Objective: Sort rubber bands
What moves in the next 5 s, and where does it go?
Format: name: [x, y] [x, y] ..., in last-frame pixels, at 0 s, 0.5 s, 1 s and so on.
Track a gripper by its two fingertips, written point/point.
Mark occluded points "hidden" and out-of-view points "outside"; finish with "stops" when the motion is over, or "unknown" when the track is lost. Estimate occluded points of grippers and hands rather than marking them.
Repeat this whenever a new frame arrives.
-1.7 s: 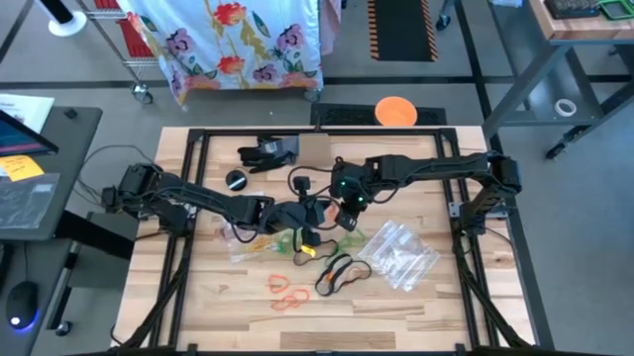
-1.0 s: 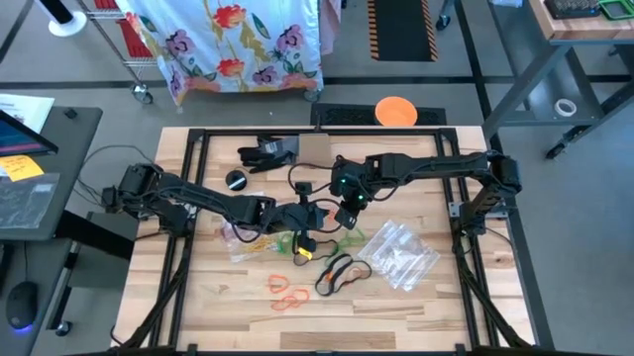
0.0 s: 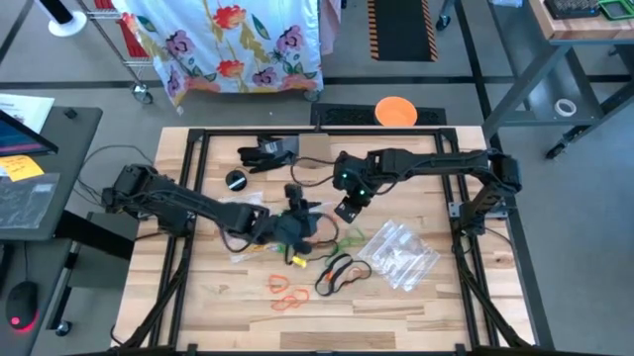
orange rubber band: [278, 284] hidden hidden hidden hidden hidden [318, 240] [324, 231] [331, 213] [332, 216] [333, 220]
robot's left gripper: [320, 204]/[321, 213] [298, 253]/[296, 263] [287, 274]/[286, 283] [284, 279]/[282, 288] [283, 278]/[281, 286] [290, 277]/[290, 277] [311, 257]/[311, 257] [327, 219]/[327, 219] [334, 201]/[334, 201] [332, 212]/[332, 212] [331, 217]/[331, 217]

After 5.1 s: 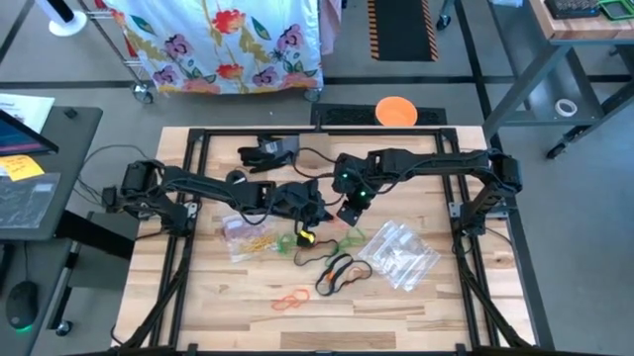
robot's left gripper: [332, 218]/[332, 218] [334, 216]/[334, 216] [331, 211]/[332, 220] [328, 204]/[329, 216] [335, 218]/[335, 219] [337, 216]/[337, 216] [334, 209]/[334, 209] [324, 226]/[324, 227] [316, 246]/[315, 250] [319, 239]/[319, 241] [328, 249]/[327, 250]

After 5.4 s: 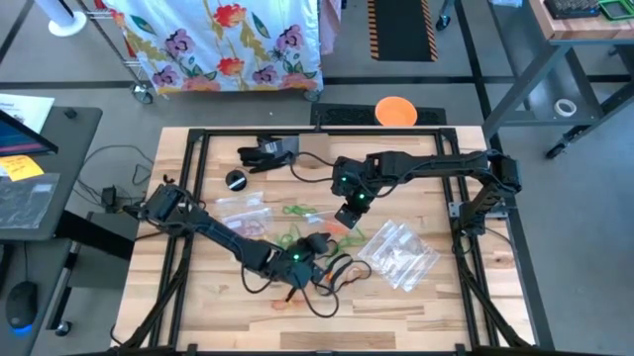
clear zip bag with orange bands: [326, 223] [326, 223] [327, 224] [328, 225] [330, 225] [332, 222] [336, 221] stops
robot's left gripper: [330, 234]/[328, 234] [334, 230]/[333, 231] [336, 223]/[334, 223] [339, 221]/[339, 221] [341, 219]/[341, 219] [327, 213]/[327, 213] [308, 198]/[308, 198] [305, 247]/[305, 247] [318, 221]/[322, 226] [336, 218]/[341, 230] [339, 219]/[341, 222]

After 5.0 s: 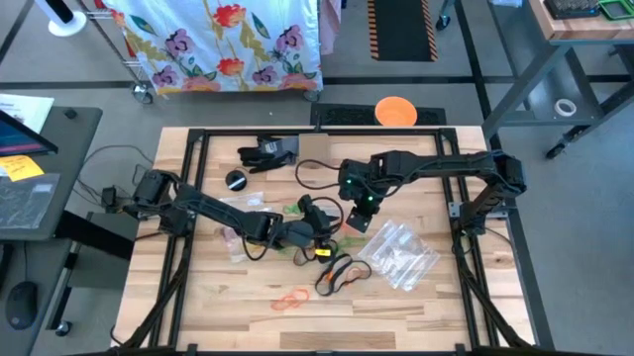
clear zip bag with orange bands: [339, 223] [338, 223] [338, 225] [340, 227] [342, 228] [347, 227] [349, 234] [346, 235] [339, 232] [333, 229] [329, 226]
orange rubber band: [346, 228] [342, 227] [340, 227] [340, 230] [344, 232] [353, 230] [356, 238] [352, 240] [343, 236] [336, 232] [332, 228]
robot's left gripper: [339, 219]/[341, 222] [333, 213]/[334, 213] [338, 208]/[338, 208] [338, 216]/[338, 216] [346, 223]/[346, 223] [342, 218]/[342, 218] [344, 232]/[344, 232] [344, 226]/[345, 232] [328, 211]/[331, 219] [330, 203]/[333, 212] [301, 186]/[307, 194]

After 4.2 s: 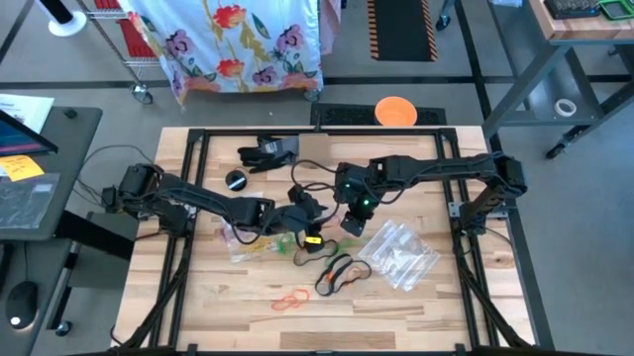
clear zip bag with orange bands: [336, 230] [332, 228] [327, 225] [327, 222] [331, 219] [335, 217] [338, 233] [339, 241] stops
orange rubber band: [339, 234] [335, 230] [330, 226] [330, 223] [334, 222] [339, 222] [342, 238] [343, 245] stops
orange rubber band: [299, 297] [299, 297] [299, 297] [299, 297] [299, 297] [299, 297] [299, 297] [299, 297] [299, 297] [300, 293] [307, 276]
robot's left gripper: [327, 208]/[330, 216] [327, 198]/[331, 206] [281, 184]/[288, 191] [275, 186]/[283, 193] [276, 187]/[283, 194] [286, 229]/[289, 238] [292, 271]/[293, 280] [302, 284]/[301, 292] [305, 279]/[304, 288] [303, 283]/[301, 292] [303, 289]/[302, 294]
robot's right gripper: [346, 232]/[346, 232] [346, 234]/[346, 234] [344, 233]/[344, 232] [343, 234]/[343, 234] [344, 235]/[344, 235] [353, 220]/[353, 219] [356, 234]/[356, 234] [357, 237]/[357, 237] stops

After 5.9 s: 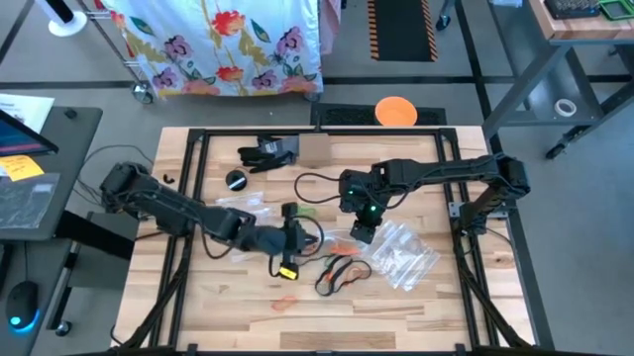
orange rubber band: [318, 246] [327, 246] [336, 246] [345, 245] [345, 248] [345, 251] [342, 253] [341, 253] stops
robot's left gripper: [319, 237]/[319, 237] [340, 230]/[340, 230] [346, 231]/[346, 231] [345, 241]/[345, 241] [343, 237]/[343, 237] [344, 239]/[344, 244] [343, 233]/[343, 242] [342, 234]/[342, 242] [343, 226]/[343, 235] [340, 225]/[341, 234] [311, 223]/[312, 231]

